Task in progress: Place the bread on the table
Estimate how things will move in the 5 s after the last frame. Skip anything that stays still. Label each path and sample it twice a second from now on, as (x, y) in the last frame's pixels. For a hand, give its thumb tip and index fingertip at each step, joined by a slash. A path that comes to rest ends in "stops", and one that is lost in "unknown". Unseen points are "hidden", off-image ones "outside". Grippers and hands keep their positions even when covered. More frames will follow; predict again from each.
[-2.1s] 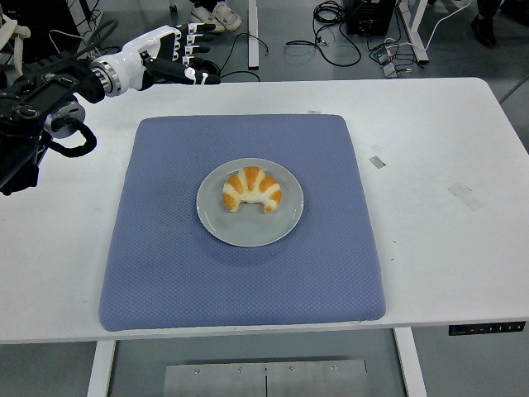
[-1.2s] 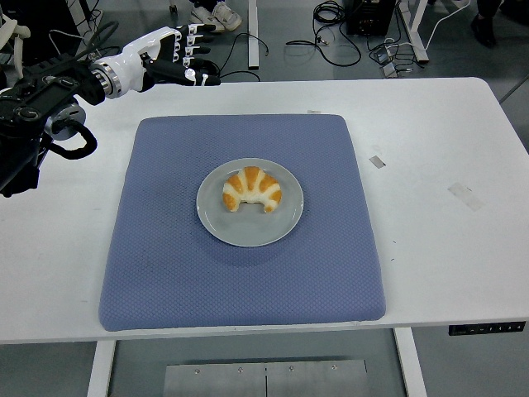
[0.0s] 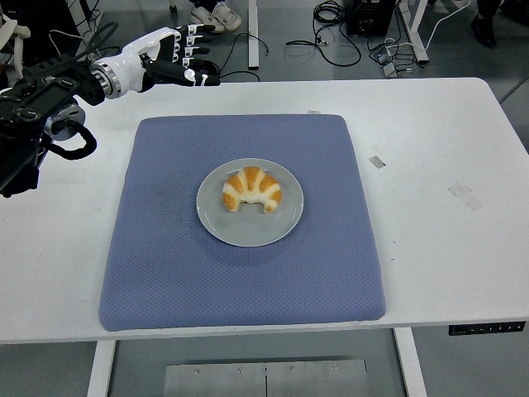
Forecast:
white and black robot hand: (220, 82)/(215, 28) (219, 83)/(214, 30) (221, 82)/(216, 27) (224, 82)/(217, 26) (246, 100)/(249, 42) (277, 141)/(299, 81) (255, 166)/(288, 107) (236, 191)/(274, 135) (235, 204)/(272, 151) (241, 210)/(276, 159) (242, 212)/(275, 163)

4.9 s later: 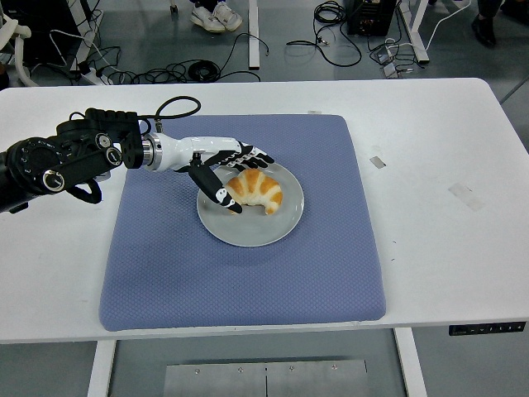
croissant bread: (253, 191) (252, 193) (252, 194) (251, 201) (250, 199) (240, 182) (213, 153) (176, 146) (165, 159) (169, 165) (170, 166)
white and black robot hand: (241, 212)/(274, 161) (246, 213)/(275, 169) (246, 209)/(274, 172) (249, 204)/(271, 180) (250, 199)/(270, 178) (240, 181)/(258, 161) (213, 151)/(229, 130) (177, 143)/(190, 122) (164, 156)/(176, 131) (166, 157)/(179, 127) (172, 115)/(170, 63)

